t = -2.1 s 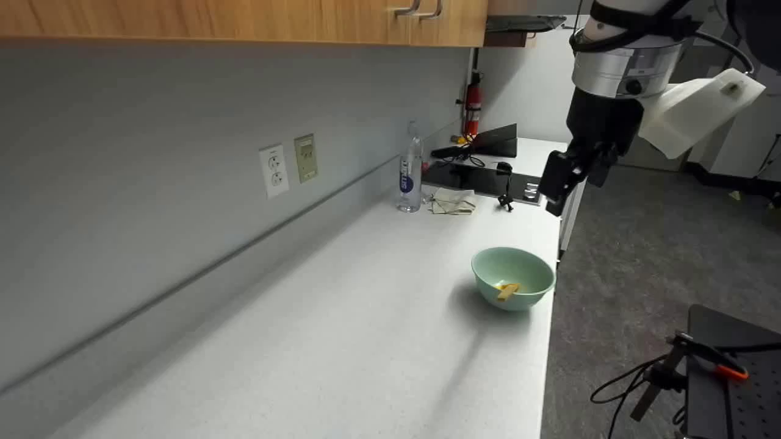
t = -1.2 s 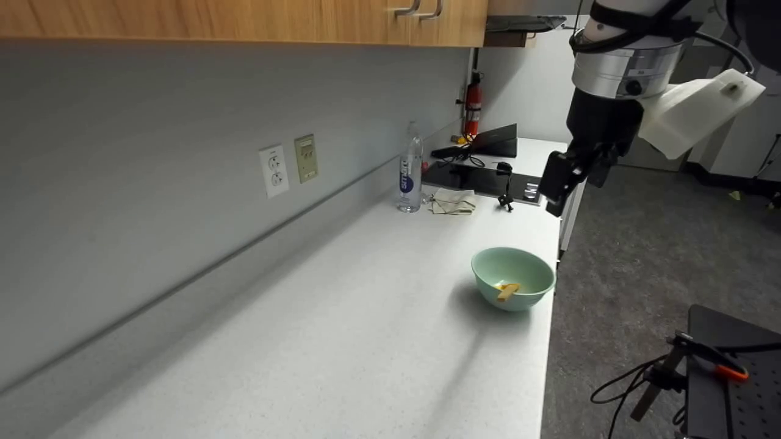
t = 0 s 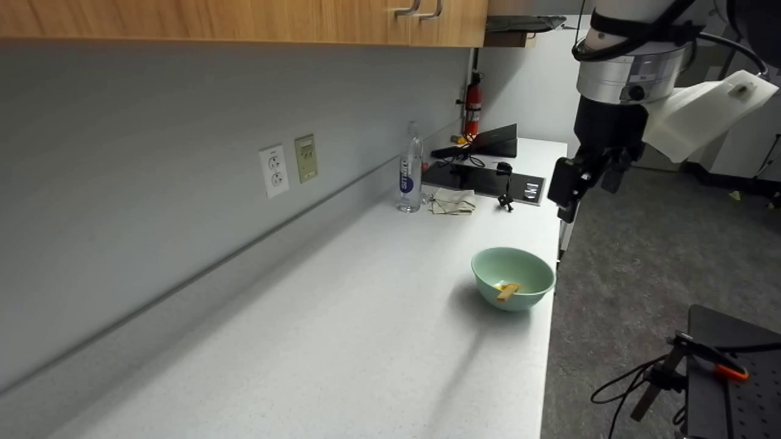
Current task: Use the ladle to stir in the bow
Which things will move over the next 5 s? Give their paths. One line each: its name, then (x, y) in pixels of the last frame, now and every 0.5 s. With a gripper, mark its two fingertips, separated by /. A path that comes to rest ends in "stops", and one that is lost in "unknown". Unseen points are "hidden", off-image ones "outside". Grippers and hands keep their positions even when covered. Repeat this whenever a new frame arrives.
gripper: (605, 189)/(564, 217) (640, 213)/(575, 243) (664, 244)/(571, 274) (654, 242)/(564, 271) (623, 242)/(546, 259) (606, 243)/(534, 248) (599, 248)/(529, 251) (559, 259)/(500, 253) (548, 281)/(496, 272) (542, 299)/(490, 288) (539, 313)/(487, 301)

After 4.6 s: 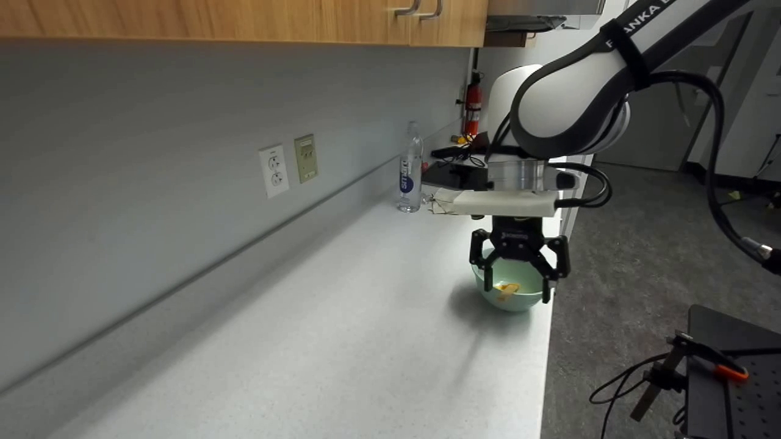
mint green bowl: (514, 278) (514, 278) (522, 279) (531, 281) stops
yellow spatula with wooden handle: (506, 290) (506, 290) (509, 285) (512, 278) (509, 269) (507, 258) (511, 247) (521, 245) (537, 298) (541, 297) (544, 296)
small yellow food pieces: (503, 288) (503, 288) (511, 288) (519, 289) (530, 292) stops
gripper: (542, 301)/(489, 290) (538, 315)/(488, 304) (521, 316)/(502, 312) (516, 300)/(511, 299) (502, 278)/(497, 277) (501, 267)/(496, 266) (508, 231)/(503, 230) (527, 227)/(522, 226) (562, 258)/(534, 257) (583, 262)/(525, 262) (585, 277)/(525, 277)

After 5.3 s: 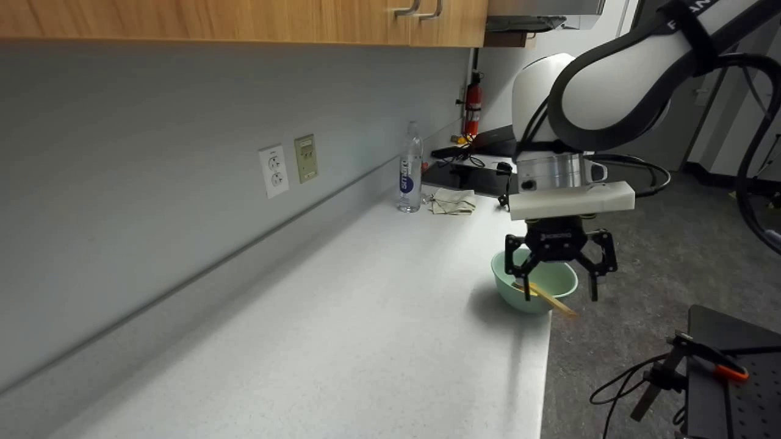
mint green bowl: (535, 280) (535, 280) (540, 279) (541, 280) (527, 282) (511, 280) (508, 279) stops
yellow spatula with wooden handle: (544, 296) (544, 296) (552, 296) (544, 294) (525, 288) (517, 282) (522, 279) (527, 276) (521, 281) (503, 279) (501, 277)
small yellow food pieces: (536, 293) (536, 293) (533, 285) (533, 283) (516, 287) (499, 284) stops
gripper: (589, 298)/(529, 298) (578, 317)/(548, 318) (568, 319)/(557, 320) (555, 316)/(545, 316) (529, 305)/(518, 303) (515, 296)/(505, 293) (521, 278)/(511, 276) (544, 289)/(533, 288) (532, 294)/(520, 293) (512, 288)/(502, 286) (513, 288)/(503, 286)

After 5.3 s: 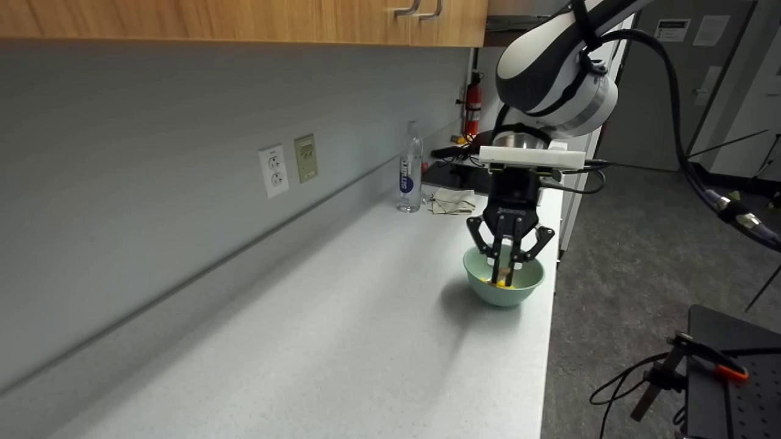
yellow spatula with wooden handle: (499, 276) (487, 266) (493, 274) (493, 272) (493, 270) (494, 272) (495, 271) (489, 267) (482, 263) (479, 255) (480, 255)
gripper: (507, 288)/(496, 286) (494, 276)/(483, 274) (499, 282)/(489, 280) (502, 295)/(492, 293) (496, 287)/(487, 286) (501, 290)/(491, 288) (503, 284)/(493, 283) (502, 286)/(492, 284) (490, 278)/(481, 277) (475, 259)/(466, 257) (481, 268)/(472, 265)

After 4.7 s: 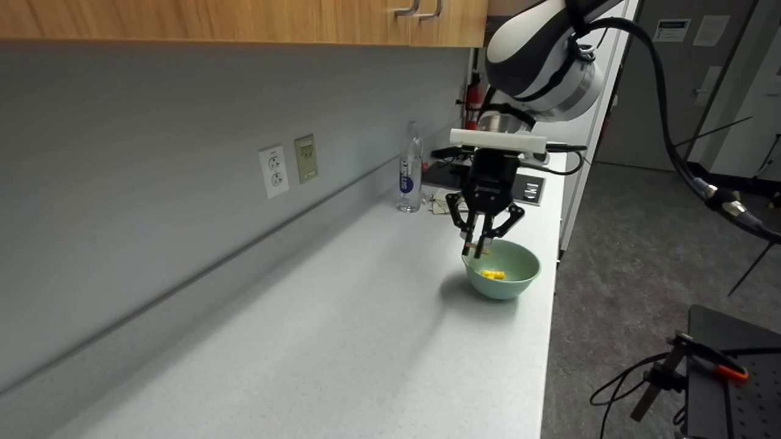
yellow spatula with wooden handle: (478, 250) (481, 259) (483, 267) (484, 274) (484, 274) (484, 274) (484, 274) (485, 270) (486, 265) (487, 259) (494, 251)
gripper: (476, 259)/(467, 257) (485, 277)/(476, 275) (498, 285)/(473, 279) (513, 279)/(462, 267) (511, 261)/(459, 251) (510, 269)/(457, 260) (505, 282)/(469, 277) (493, 286)/(483, 285) (488, 282)/(479, 281) (491, 267)/(482, 266) (498, 249)/(489, 247)

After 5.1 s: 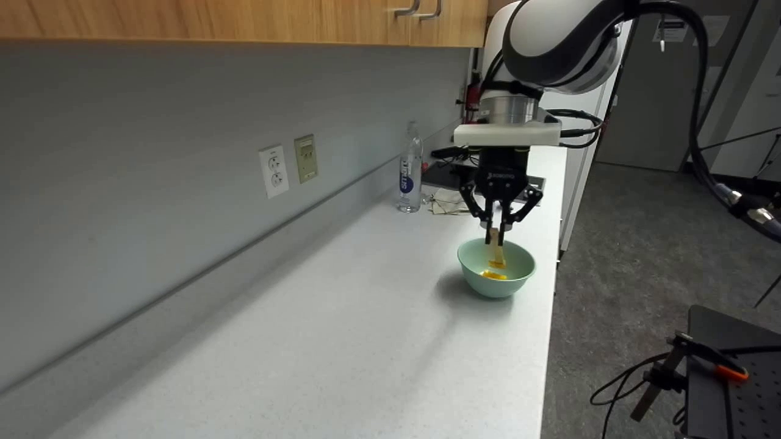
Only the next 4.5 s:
yellow spatula with wooden handle: (495, 249) (493, 244) (490, 239) (487, 234) (495, 233) (495, 237) (495, 237) (496, 231) (498, 232) (502, 243)
small yellow food pieces: (493, 276) (494, 277) (495, 278) (495, 279) (494, 276) (491, 271) (489, 268) (487, 262) stops
gripper: (498, 244)/(489, 243) (493, 232)/(485, 230) (490, 227)/(482, 224) (496, 216)/(488, 213) (503, 214)/(495, 212) (503, 224)/(495, 221) (500, 224)/(492, 221) (502, 215)/(494, 213) (505, 222)/(497, 220) (504, 235)/(496, 233)

